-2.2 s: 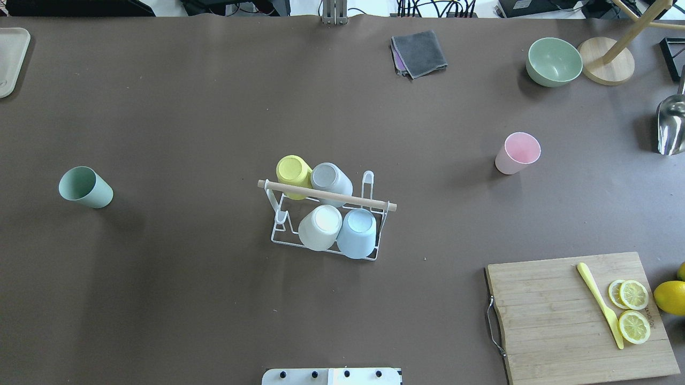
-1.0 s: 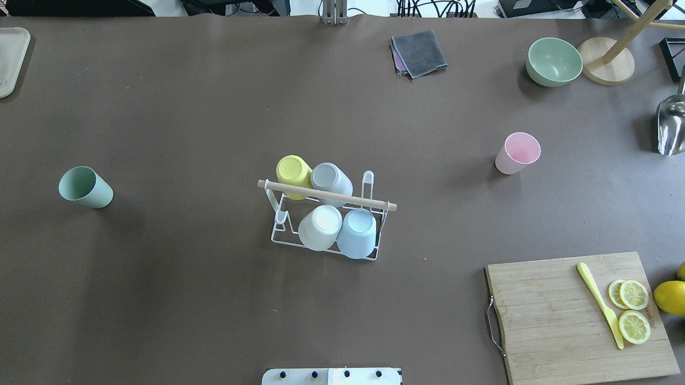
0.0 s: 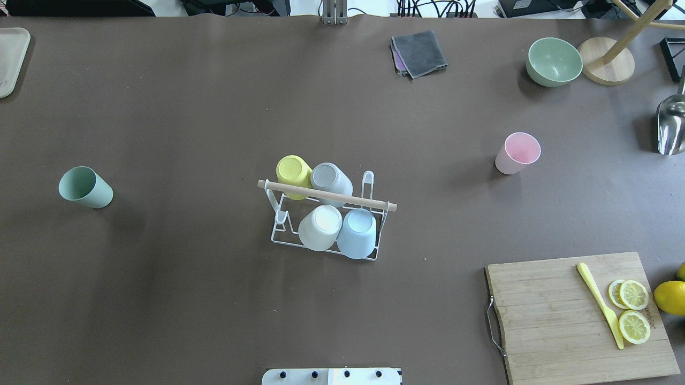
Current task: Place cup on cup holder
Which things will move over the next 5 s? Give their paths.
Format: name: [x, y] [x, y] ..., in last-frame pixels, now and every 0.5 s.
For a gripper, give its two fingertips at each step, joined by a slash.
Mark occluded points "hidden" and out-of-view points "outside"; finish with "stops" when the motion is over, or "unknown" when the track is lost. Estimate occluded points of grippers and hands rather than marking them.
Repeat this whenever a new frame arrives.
robot's left gripper: outside outside outside outside outside/[8, 136] outside/[27, 126] [24, 126]/[65, 142] [56, 134]/[87, 153] [76, 141]/[105, 162] [80, 154]/[107, 177] [87, 164]/[110, 189]
robot's right gripper: outside outside outside outside [666, 93]/outside [574, 95]/[614, 86] [535, 79]/[574, 72] [502, 86]/[539, 82] [494, 103]/[531, 99] [494, 116]/[528, 109] [483, 135]/[516, 128]

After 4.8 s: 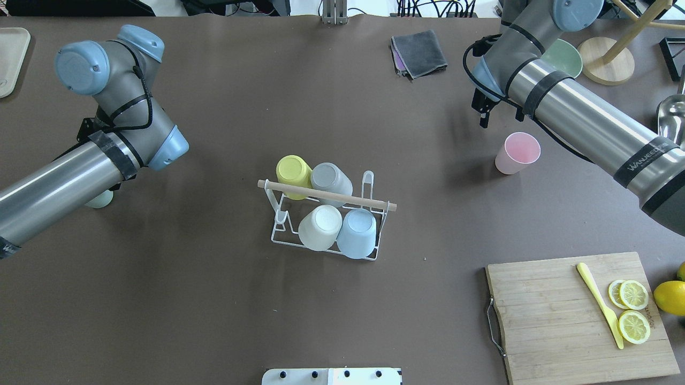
robot's left gripper: [86, 163]/[111, 187] [87, 164]/[108, 191] [90, 168]/[110, 196] [88, 170]/[105, 199] [83, 168]/[97, 199] [78, 171]/[92, 203] [76, 172]/[89, 204] [72, 171]/[84, 204] stops
robot's right gripper: [485, 128]/[518, 122] [485, 138]/[518, 131] [487, 141]/[519, 132] [494, 147]/[526, 136] [498, 154]/[528, 142] [495, 159]/[526, 146] [494, 164]/[525, 151] [497, 165]/[528, 152] stops

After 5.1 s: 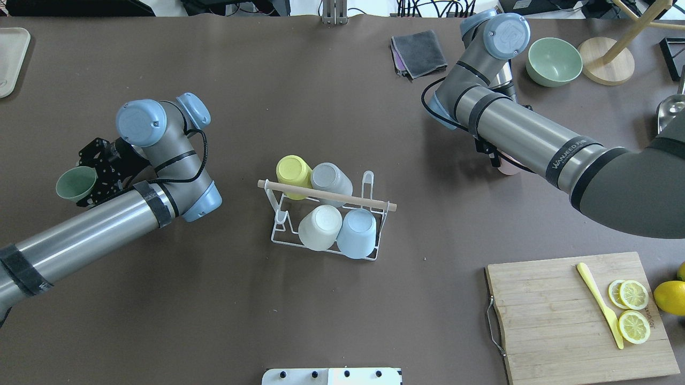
mint green cup: [82, 186] [77, 178] [88, 174] [101, 169] [116, 160] [136, 147] [168, 150] [192, 188] [206, 222] [221, 236] [240, 231]
pink cup: [517, 153] [517, 153] [517, 153] [517, 153] [517, 152] [515, 146] [512, 109] [514, 73] [528, 63] [531, 72] [512, 61]
robot's left gripper: [70, 174]/[78, 202] [66, 170]/[73, 194] [61, 153]/[72, 179] [80, 165]/[99, 189] [102, 157]/[122, 180] [133, 144]/[153, 165] [169, 141]/[193, 164] [191, 179]/[218, 203] [205, 210]/[233, 233] [215, 225]/[244, 246] [236, 219]/[265, 240]
robot's right gripper: [499, 168]/[528, 153] [496, 170]/[525, 155] [496, 171]/[525, 156] [496, 171]/[525, 157] [502, 172]/[523, 161] [500, 166]/[521, 155] [492, 134]/[514, 122] [494, 87]/[517, 75] [509, 74]/[532, 57] [500, 81]/[524, 64] [482, 61]/[505, 46]

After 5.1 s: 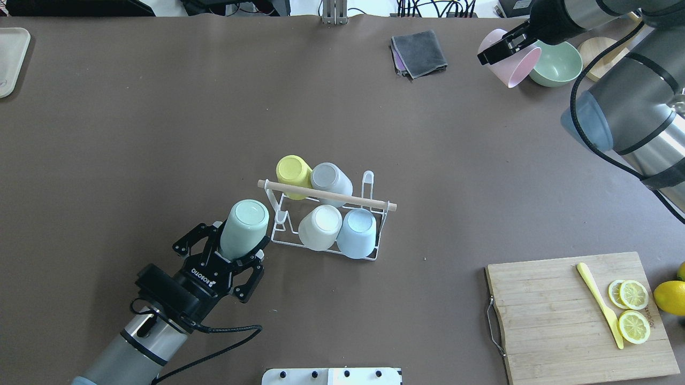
mint green cup: [243, 230] [258, 218] [263, 210] [273, 204] [276, 204] [276, 204] [276, 203] [278, 207] [287, 216] stops
pink cup: [510, 59] [481, 51] [452, 58] [427, 83] [397, 103] [380, 115] [371, 124] [365, 140] [366, 158] [369, 154] [369, 150]
robot's left gripper: [239, 216]/[268, 237] [253, 205]/[282, 226] [258, 197]/[287, 218] [268, 189]/[296, 210] [270, 192]/[298, 213] [270, 191]/[298, 212] [270, 192]/[297, 212] [272, 194]/[298, 214] [263, 193]/[301, 221] [255, 183]/[296, 213] [226, 147]/[272, 180]
robot's right gripper: [480, 59]/[503, 43] [450, 53]/[472, 33] [429, 57]/[449, 36] [408, 81]/[425, 60] [376, 97]/[391, 78] [359, 110]/[374, 90] [352, 119]/[366, 99] [344, 136]/[357, 115] [347, 158]/[356, 134] [351, 153]/[360, 129] [351, 148]/[361, 124]

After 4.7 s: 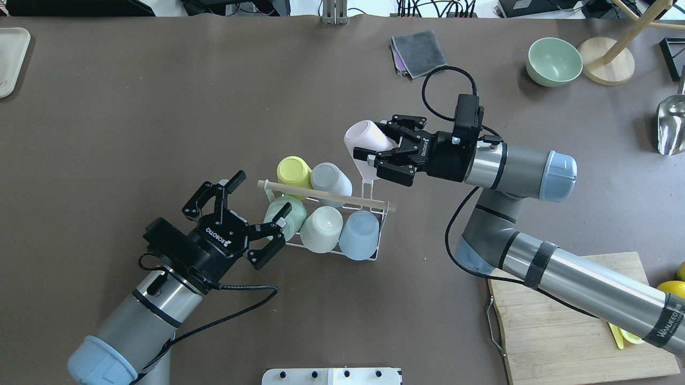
pink cup: [369, 150] [369, 150] [369, 150] [367, 150] [365, 155] [362, 162] [361, 166] [363, 167] [364, 167] [365, 168] [366, 173]
robot's left gripper: [244, 172]/[287, 203] [230, 144]/[275, 175] [207, 126]/[248, 149] [102, 102]/[146, 111] outside/[6, 95] outside outside outside outside outside outside
robot's right gripper: [351, 150]/[361, 126] [351, 148]/[361, 125] [349, 149]/[360, 125] [350, 149]/[360, 126] [346, 155]/[356, 131] [342, 164]/[352, 141] [342, 168]/[351, 144] stops

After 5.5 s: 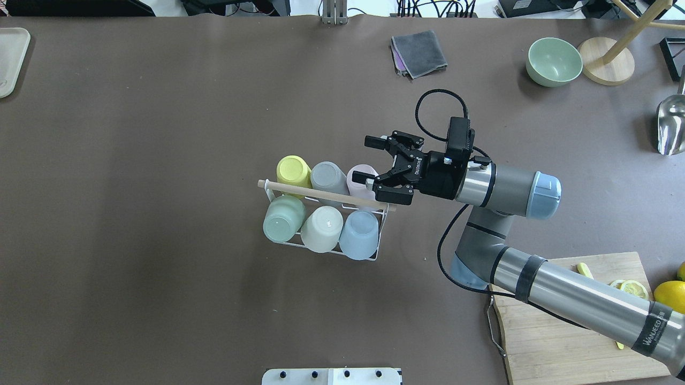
robot's right gripper: [350, 173]/[362, 140] [354, 162]/[367, 130] [371, 90]/[392, 63] [396, 45]/[430, 27] [455, 79]/[495, 64] [547, 138]/[590, 125] [647, 147]/outside outside outside outside outside

